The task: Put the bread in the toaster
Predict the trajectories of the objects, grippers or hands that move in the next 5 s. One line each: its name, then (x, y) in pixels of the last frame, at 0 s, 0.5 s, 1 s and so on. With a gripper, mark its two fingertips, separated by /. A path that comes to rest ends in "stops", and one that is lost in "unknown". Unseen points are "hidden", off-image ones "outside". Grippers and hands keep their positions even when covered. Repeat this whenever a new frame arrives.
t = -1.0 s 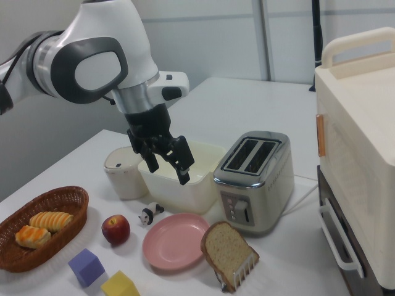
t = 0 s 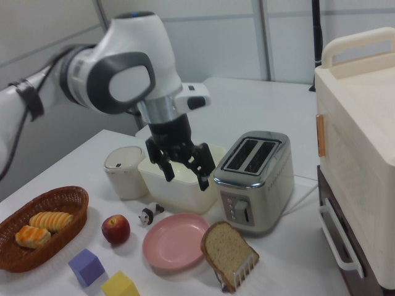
slice of bread: (230, 255) (230, 255) (230, 255) (230, 255) (230, 255) (230, 255) (230, 251) (229, 239) (225, 208) (232, 175) (235, 150)
gripper: (205, 188)/(173, 180) (218, 205)/(187, 199) (233, 227)/(203, 221) (236, 229)/(207, 224) (224, 230)/(196, 227) (222, 239)/(205, 236) (219, 237)/(215, 237) (223, 223)/(220, 223) (209, 189)/(206, 188) (213, 161)/(210, 160) (226, 142)/(223, 142)

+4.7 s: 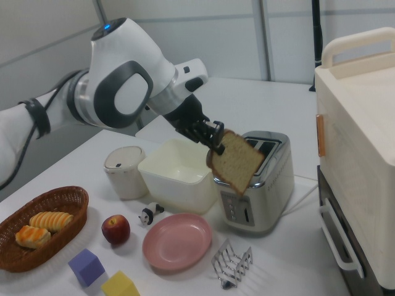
slice of bread: (235, 160) (236, 140) (231, 134) (227, 129) (229, 134) (231, 140) (234, 145) (238, 151) (242, 156) stops
gripper: (222, 151)/(219, 150) (224, 134)/(221, 133) (219, 126)/(216, 126) (214, 123)/(211, 123) (216, 132)/(213, 131) (216, 130)/(213, 129) (222, 140)/(219, 140) (224, 140)/(216, 140) (231, 138)/(205, 136) (226, 142)/(199, 139) (201, 166)/(175, 162)

